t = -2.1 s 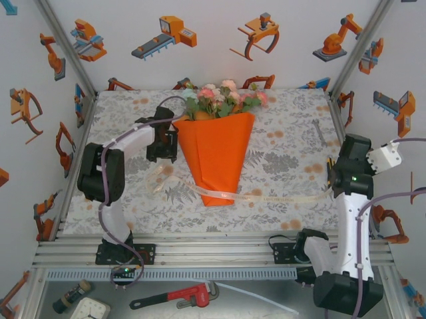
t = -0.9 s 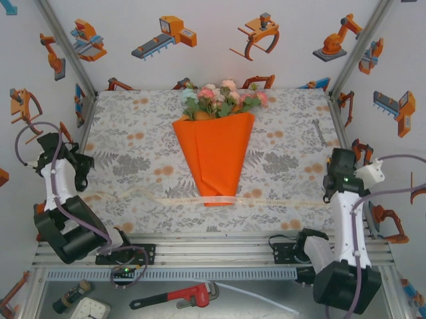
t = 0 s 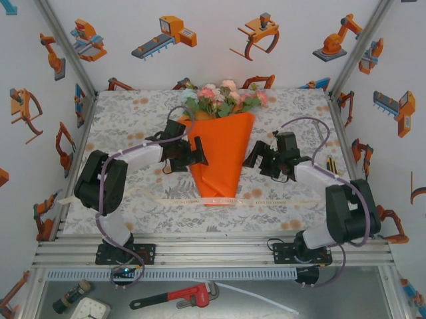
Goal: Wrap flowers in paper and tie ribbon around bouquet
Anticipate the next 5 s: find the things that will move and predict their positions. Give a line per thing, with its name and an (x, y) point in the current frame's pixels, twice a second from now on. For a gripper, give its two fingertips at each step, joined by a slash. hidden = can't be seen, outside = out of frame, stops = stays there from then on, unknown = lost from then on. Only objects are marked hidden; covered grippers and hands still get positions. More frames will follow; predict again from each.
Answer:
flower bouquet in orange paper: (217, 139) (219, 138) (220, 136) (220, 142) (220, 149) stops
robot's left gripper: (185, 159)/(204, 154) (190, 153)/(206, 148) (196, 153)/(200, 151) (199, 144)/(199, 144) (190, 167)/(198, 163) (176, 158)/(193, 152) (123, 159)/(139, 146) (116, 169)/(133, 156) (104, 178)/(123, 162) (113, 188)/(125, 174) (123, 185)/(124, 183)
robot's right gripper: (250, 156)/(264, 164) (242, 149)/(250, 155) (244, 152)/(247, 155) (243, 144)/(245, 146) (244, 163)/(256, 171) (253, 154)/(269, 163) (321, 160)/(335, 179) (329, 186)/(338, 204) (334, 174)/(334, 174) (311, 149)/(311, 149) (313, 149)/(313, 149)

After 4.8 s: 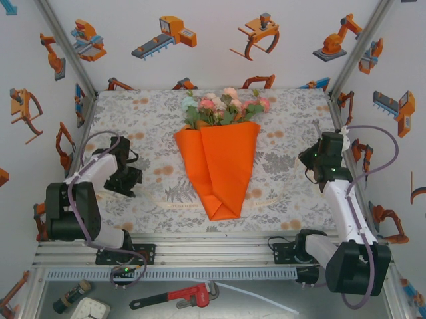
cream printed ribbon: (201, 201) (212, 191) (221, 173) (205, 161) (198, 161) (204, 162) (210, 163) (213, 163) (213, 163) (215, 162) (218, 163)
robot's left gripper: (121, 192)/(127, 181) (130, 159)/(130, 159) (145, 144)/(145, 144) (152, 129)/(152, 129) (154, 139)/(154, 139) (220, 124)/(230, 130) (229, 125)/(244, 143) (208, 138)/(221, 152) (166, 135)/(186, 139) (171, 139)/(191, 142) (213, 134)/(226, 149)
robot's right gripper: (312, 149)/(312, 149) (310, 143)/(310, 143) (321, 121)/(321, 121) (256, 97)/(256, 97) (187, 122)/(205, 120) (244, 119)/(262, 124) (281, 129)/(298, 139) (244, 130)/(259, 130) (223, 141)/(228, 137) (230, 115)/(230, 115) (248, 128)/(258, 129)

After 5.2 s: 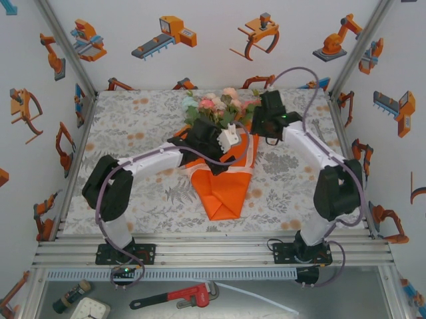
robot's left gripper: (226, 144)/(233, 163) (250, 152)/(253, 164) (248, 144)/(250, 148) (244, 138)/(251, 143) (248, 143)/(248, 143) (238, 140)/(238, 140) (243, 153)/(244, 154) (233, 151)/(239, 154) (226, 141)/(237, 148) (235, 151)/(235, 151) (235, 148)/(235, 148)
robot's right gripper: (258, 122)/(269, 124) (283, 136)/(293, 141) (257, 148)/(268, 150) (242, 157)/(253, 153) (241, 161)/(248, 158) (243, 158)/(243, 158) (243, 149)/(243, 149) (243, 150)/(243, 150) (242, 148)/(242, 148) (243, 148)/(247, 147) (246, 159)/(248, 161)

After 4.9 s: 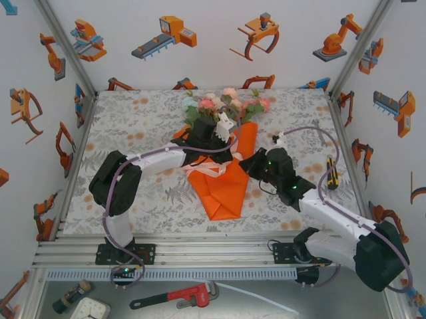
robot's left gripper: (235, 149)/(235, 149) (235, 148)/(235, 148) (235, 148)/(235, 148) (236, 149)/(236, 149) (230, 144)/(230, 144) (228, 142)/(228, 142) (229, 143)/(229, 143) (231, 143)/(231, 143) (231, 141)/(232, 142) (222, 136)/(223, 136) (219, 142)/(224, 144)
robot's right gripper: (248, 154)/(250, 156) (243, 163)/(245, 167) (242, 158)/(243, 163) (239, 158)/(239, 158) (242, 162)/(242, 162) (245, 165)/(247, 167) (238, 158)/(239, 163) (236, 152)/(237, 159) (233, 152)/(233, 152) (236, 159)/(236, 159) (252, 163)/(252, 163)

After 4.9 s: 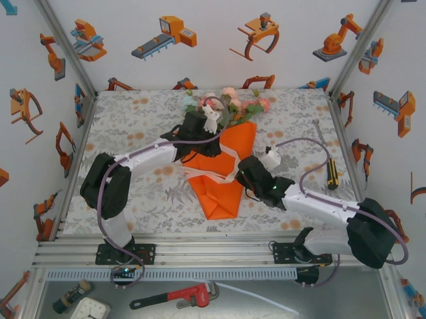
cream printed ribbon: (219, 173) (221, 175) (222, 178) (225, 179) (226, 180) (231, 185) (234, 186) (233, 185) (234, 184) (234, 184) (213, 167)
robot's left gripper: (218, 140)/(223, 142) (222, 142)/(230, 146) (232, 141)/(244, 147) (242, 151)/(250, 153) (237, 149)/(237, 149) (230, 147)/(230, 147) (225, 142)/(234, 144) (176, 151)/(185, 148) (180, 169)/(185, 163) (183, 167)/(183, 167) (133, 136)/(133, 136)
robot's right gripper: (248, 164)/(248, 164) (266, 158)/(266, 158) (265, 148)/(265, 148) (261, 155)/(261, 155) (269, 160)/(269, 160) (277, 164)/(294, 172) (278, 176)/(294, 183) (282, 176)/(282, 176) (280, 160)/(280, 160) (283, 159)/(283, 159) (284, 145)/(284, 145)

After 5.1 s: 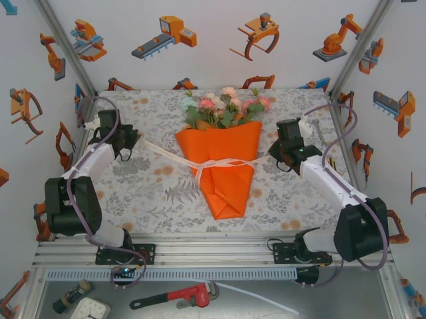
flower bouquet in orange paper: (221, 150) (220, 150) (221, 150) (221, 150) (222, 149) (225, 148) (228, 146) (232, 145) (229, 142) (225, 138) (221, 135)
cream printed ribbon: (209, 163) (210, 165) (217, 167) (219, 169) (220, 170) (224, 171) (231, 172) (238, 173) (236, 169) (232, 164) (228, 159)
robot's left gripper: (127, 131)/(127, 131) (107, 144)/(111, 137) (177, 141)/(189, 146) (186, 152)/(195, 164) (191, 160)/(198, 172) (194, 166)/(194, 166) (173, 153)/(173, 153) (161, 156)/(162, 156) (218, 163)/(223, 172) (211, 164)/(211, 164) (163, 158)/(163, 158)
robot's right gripper: (282, 144)/(282, 144) (282, 141)/(282, 141) (282, 133)/(282, 133) (286, 130)/(286, 130) (285, 129)/(285, 129) (288, 130)/(288, 130) (308, 135)/(308, 135) (316, 130)/(316, 130) (305, 128)/(305, 128) (309, 130)/(309, 130) (318, 129)/(318, 129)

